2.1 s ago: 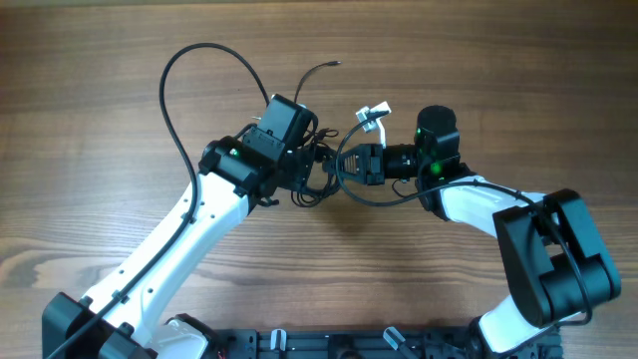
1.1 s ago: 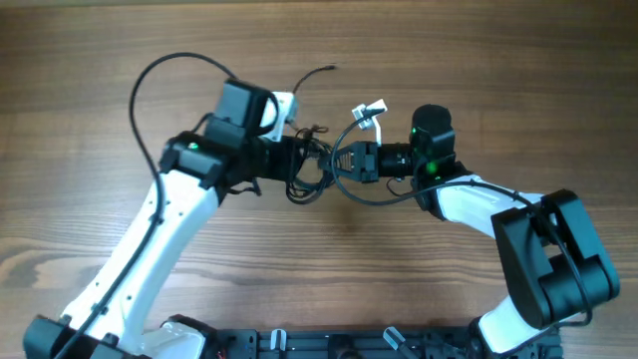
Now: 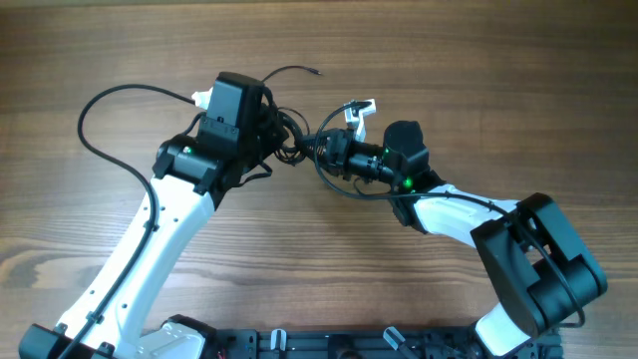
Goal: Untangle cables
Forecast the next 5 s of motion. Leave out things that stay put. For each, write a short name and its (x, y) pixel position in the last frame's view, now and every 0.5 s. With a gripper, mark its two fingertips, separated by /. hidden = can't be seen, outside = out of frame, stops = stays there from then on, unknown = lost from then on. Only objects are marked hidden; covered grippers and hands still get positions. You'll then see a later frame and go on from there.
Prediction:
thick black cable: (284, 130) (289, 125) (280, 97) (296, 100) (311, 109) (312, 122) (314, 137) (314, 142) (305, 142) (304, 126) (305, 111)
thin black cable: (287, 139) (293, 133) (280, 103) (296, 108) (313, 117) (314, 131) (317, 148) (315, 153) (306, 152) (308, 136) (308, 123)
black USB cable: (288, 141) (296, 136) (281, 106) (297, 111) (314, 120) (316, 134) (318, 151) (316, 155) (307, 154) (321, 134) (330, 116)
robot's left gripper: (273, 129)/(273, 129) (261, 115)/(261, 115) (244, 66)/(244, 66) (284, 70)/(284, 70) (299, 71)/(299, 71) (263, 64)/(263, 64) (306, 97)/(306, 96) (334, 109)/(334, 109) (336, 111)/(336, 111) (314, 107)/(314, 107) (206, 95)/(206, 95)
robot's right gripper: (296, 142)/(298, 145) (318, 145)/(319, 145) (370, 133)/(377, 138) (305, 129)/(312, 135) (317, 142)/(326, 148) (396, 142)/(408, 146) (367, 126)/(380, 124) (330, 135)/(337, 138) (323, 132)/(327, 136) (334, 121)/(335, 121) (453, 77)/(453, 78)

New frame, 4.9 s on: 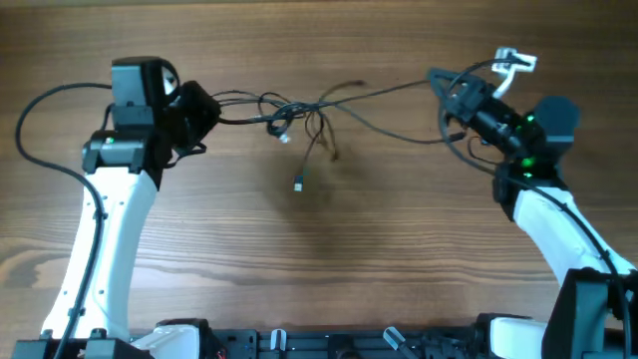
thick black cable: (304, 110) (307, 118) (318, 116) (331, 108) (335, 99) (305, 109) (306, 119) (312, 128) (319, 136) (360, 124) (366, 91)
thin black cable: (311, 120) (297, 135) (306, 135) (320, 126) (337, 113) (316, 109) (317, 118) (324, 129) (330, 138) (362, 135) (372, 109)
black USB cable: (337, 114) (303, 128) (314, 126) (329, 118) (350, 108) (336, 115) (338, 130) (345, 141) (347, 152) (376, 149) (393, 119)
robot's left gripper: (215, 105)/(216, 105) (281, 79)/(281, 79) (294, 66)/(294, 66) (319, 74)/(319, 74) (298, 51)/(298, 51) (261, 34)/(261, 34) (305, 46)/(305, 46) (352, 76)/(352, 76) (320, 86)/(321, 86) (358, 65)/(358, 65) (320, 35)/(320, 35)
robot's right gripper: (431, 72)/(431, 73) (404, 113)/(415, 118) (330, 143)/(340, 142) (328, 130)/(343, 137) (399, 128)/(412, 143) (436, 135)/(454, 155) (355, 115)/(378, 115) (349, 118)/(352, 122) (415, 97)/(427, 111) (363, 131)/(385, 123) (432, 116)/(464, 141)

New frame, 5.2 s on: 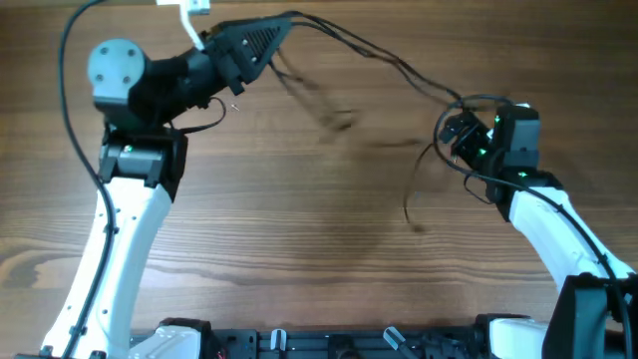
thick black cable: (357, 74) (372, 129) (380, 160) (380, 148) (394, 110) (558, 114) (628, 156) (632, 184) stops
thin black cable: (369, 95) (374, 130) (376, 151) (376, 147) (389, 140) (394, 141) stops
black USB cable: (394, 105) (378, 144) (368, 166) (367, 163) (377, 160) (367, 152) (363, 150) stops
robot's left gripper: (287, 22)/(287, 22) (330, 48)/(332, 48) (286, 140)/(327, 117) (265, 151)/(293, 112) (338, 183)/(377, 161) (321, 178)/(347, 161) (284, 179)/(307, 155) (286, 177)/(309, 155) (272, 175)/(306, 146) stops
robot's right gripper: (449, 121)/(480, 150) (444, 119)/(475, 137) (427, 129)/(457, 134) (352, 152)/(375, 137) (419, 52)/(419, 52) outside outside outside outside outside outside

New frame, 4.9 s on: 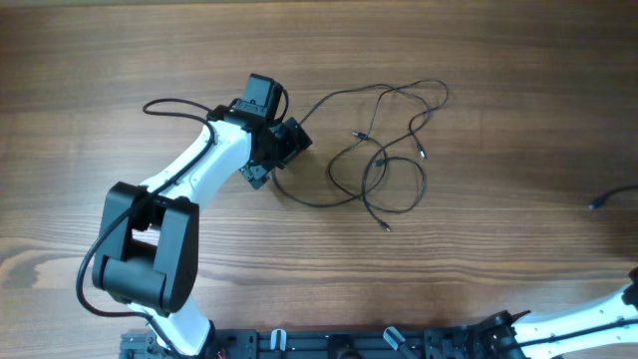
thick black cable: (632, 186) (628, 177) (618, 184) (617, 188) stops
thin black cable: (396, 142) (396, 142) (396, 142) (396, 142) (401, 131) (414, 105) (530, 41) (570, 30) (588, 25) (596, 43) (600, 56)
black USB cable: (360, 149) (360, 149) (360, 149) (360, 149) (360, 143) (359, 130) (380, 132) (387, 136) stops
robot's left gripper: (270, 175)/(305, 147) (278, 173)/(314, 146) (279, 170)/(315, 144) (259, 163)/(294, 134) (249, 161)/(283, 132) (282, 160)/(320, 136) (318, 168)/(319, 167) (289, 189)/(289, 189) (289, 184)/(289, 184) (287, 182)/(298, 175) (269, 189)/(307, 168)
robot's right gripper: outside outside outside (354, 131)/(387, 130) (336, 194)/(359, 174) (387, 23)/(388, 23) outside outside outside (570, 43)/(610, 61) (579, 58)/(622, 89)

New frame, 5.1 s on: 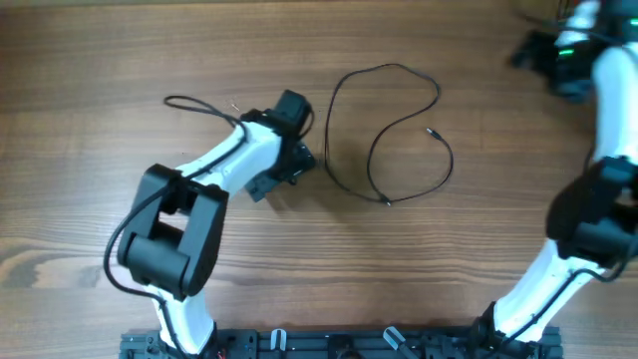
black USB cable: (386, 137) (386, 137) (387, 138) (384, 137) (379, 133) (375, 129) (374, 128) (400, 119) (466, 93) (476, 85) (475, 82)
robot's left gripper: (261, 191)/(299, 169) (219, 177)/(251, 144) (219, 175)/(252, 142) (220, 170)/(252, 137) (219, 173)/(252, 140) (225, 171)/(257, 137) (197, 169)/(224, 131) stops
robot's right gripper: (503, 65)/(543, 88) (396, 170)/(432, 197) (410, 132)/(447, 164) (410, 166)/(442, 198) (386, 124)/(423, 138) (346, 136)/(386, 133) (334, 161)/(375, 151) (324, 190)/(359, 165) (369, 162)/(369, 162) (428, 112)/(428, 111) (498, 16)/(499, 16)

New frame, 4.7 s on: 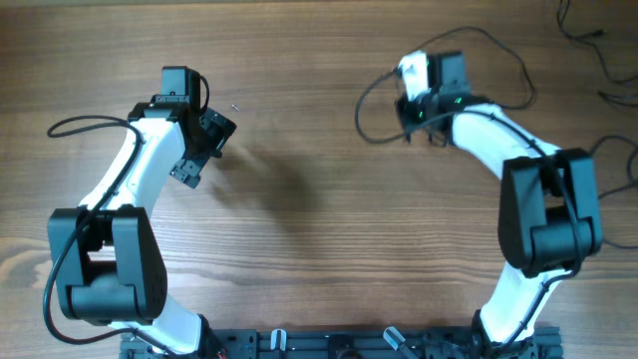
black USB cable: (469, 85) (478, 80) (475, 84) (475, 84) (477, 77) (482, 68) (495, 62) (480, 71) (464, 79) (454, 88) (453, 92)
robot's left gripper: (197, 174)/(224, 136) (198, 168)/(224, 130) stops
robot's right gripper: (404, 100)/(404, 100) (502, 60)/(503, 60) (487, 83)/(528, 95) (484, 75)/(510, 111) (515, 84)/(545, 103) outside outside outside outside (490, 65)/(533, 61) (486, 108)/(499, 107)

